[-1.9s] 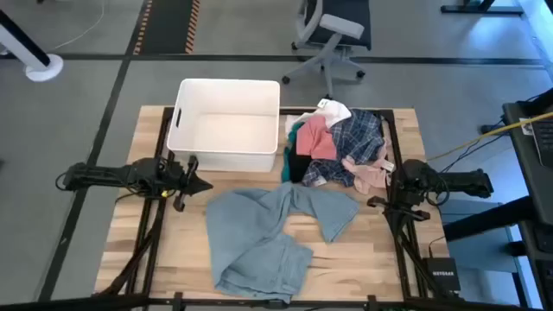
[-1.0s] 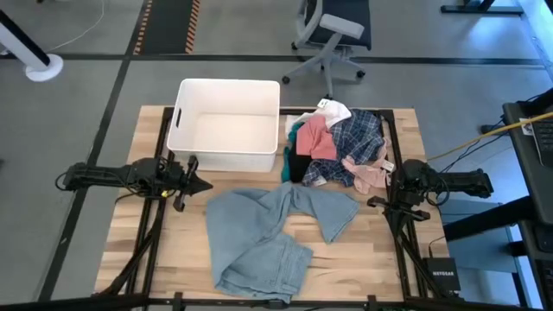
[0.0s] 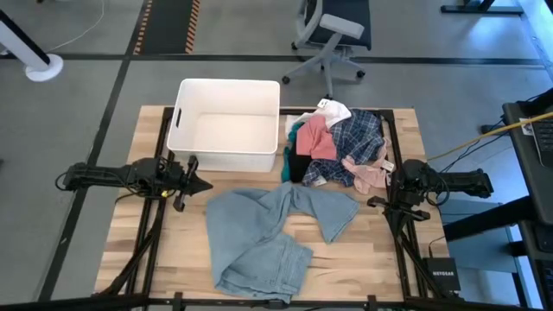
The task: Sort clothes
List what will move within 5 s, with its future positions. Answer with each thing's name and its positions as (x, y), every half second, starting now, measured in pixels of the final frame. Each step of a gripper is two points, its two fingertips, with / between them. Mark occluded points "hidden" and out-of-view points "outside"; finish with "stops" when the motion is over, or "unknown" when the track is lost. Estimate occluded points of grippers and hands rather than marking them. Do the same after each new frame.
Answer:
robot's right gripper: (397, 237)/(395, 237) (397, 237)/(395, 237) (397, 237)/(395, 237) (397, 237)/(395, 237) (397, 237)/(395, 237) (345, 196)/(344, 194) (344, 172)/(344, 170) (342, 165)/(343, 163) (332, 165)/(332, 163) (321, 177)/(320, 175) (321, 172)/(321, 170)

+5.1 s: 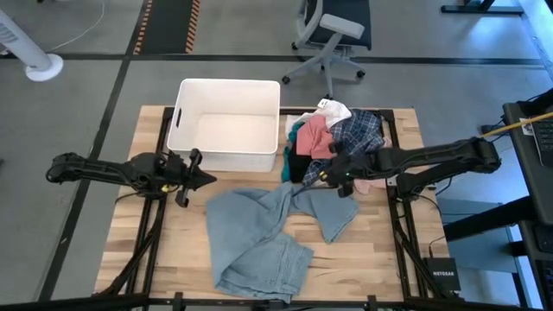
robot's left gripper: (218, 180)/(218, 180) (218, 175)/(218, 175) (224, 171)/(224, 171) stops
robot's right gripper: (325, 168)/(324, 166) (330, 167)/(328, 156) (341, 153)/(340, 140) (343, 150)/(344, 137) (352, 170)/(352, 158) (324, 158)/(324, 145) (326, 116)/(328, 103) (345, 124)/(345, 112) (345, 123)/(344, 111) (342, 113)/(342, 111) (345, 89)/(345, 88)

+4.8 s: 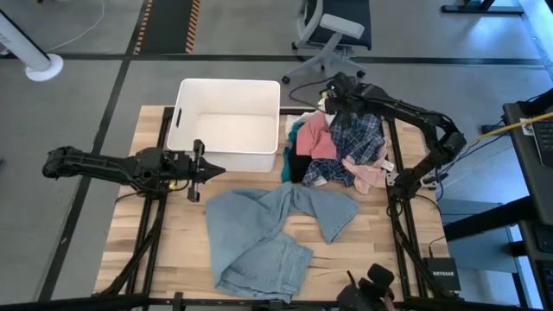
white garment: (319, 114) (318, 110) (317, 105) (315, 105) (304, 119) (306, 121) (301, 124) (295, 124) (290, 127) (279, 123) (262, 110)
robot's left gripper: (226, 171)/(226, 171) (226, 171)/(226, 171) (226, 171)/(226, 171) (221, 160)/(221, 161) (251, 134)/(252, 146) (285, 136)/(288, 148) (292, 131)/(295, 142) (290, 123)/(294, 134) (293, 129)/(295, 137) (279, 120)/(279, 120) (229, 86)/(229, 86)
robot's right gripper: (344, 101)/(344, 100) (343, 74)/(343, 73) (344, 47)/(344, 46) (326, 65)/(327, 64) (314, 80)/(315, 79) (311, 82)/(311, 81) (304, 85)/(304, 84) (300, 92)/(300, 91) (289, 95)/(289, 94) (298, 93)/(298, 92) (313, 93)/(313, 92)

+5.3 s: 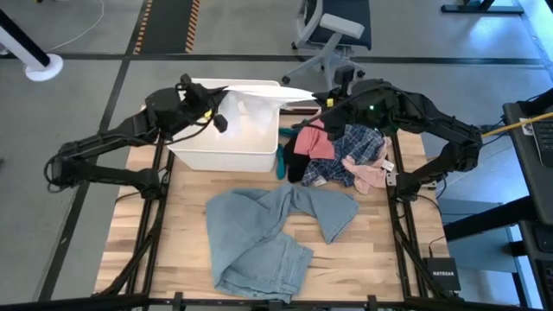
white garment: (257, 105) (245, 114) (232, 124) (236, 129) (240, 135) stops
robot's left gripper: (224, 84)/(224, 84) (210, 87)/(210, 88) (215, 100)/(219, 103) (225, 109)/(231, 116) (243, 130)/(247, 140) (249, 143)/(252, 153) stops
robot's right gripper: (315, 96)/(315, 94) (325, 108)/(325, 96) (326, 115)/(325, 102) (326, 125)/(324, 113) (323, 140)/(322, 130) (323, 153)/(323, 143) (320, 154)/(320, 144) (319, 156)/(319, 146) stops

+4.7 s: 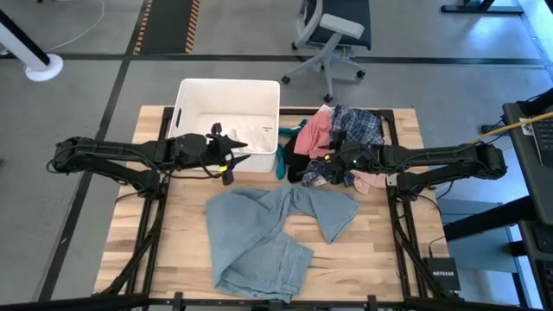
robot's right gripper: (318, 157)/(319, 147) (317, 157)/(317, 148) (317, 148)/(319, 139) (318, 137)/(321, 127) (324, 132)/(327, 122) (328, 143)/(330, 134) (323, 145)/(326, 135) (318, 142)/(320, 132) (316, 144)/(318, 135) (314, 163)/(313, 153) (304, 188)/(301, 178)

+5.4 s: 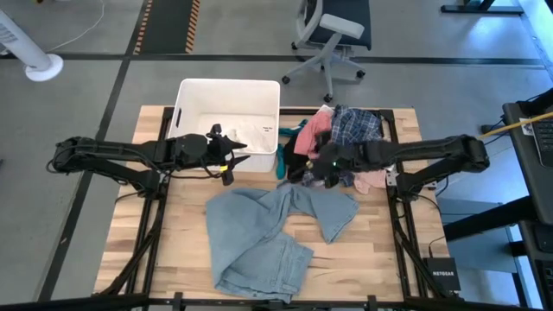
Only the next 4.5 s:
coral pink garment: (314, 137) (314, 137) (314, 137) (312, 135) (308, 134) (298, 126) (281, 117) (258, 109) (255, 126) (258, 136)
robot's right gripper: (312, 160)/(310, 150) (324, 151)/(323, 141) (321, 152)/(320, 143) (317, 141)/(317, 140) (305, 129)/(305, 129) (301, 98)/(301, 97) (288, 73)/(288, 72) (259, 69)/(259, 68) (246, 100)/(246, 99) (254, 115)/(254, 114)

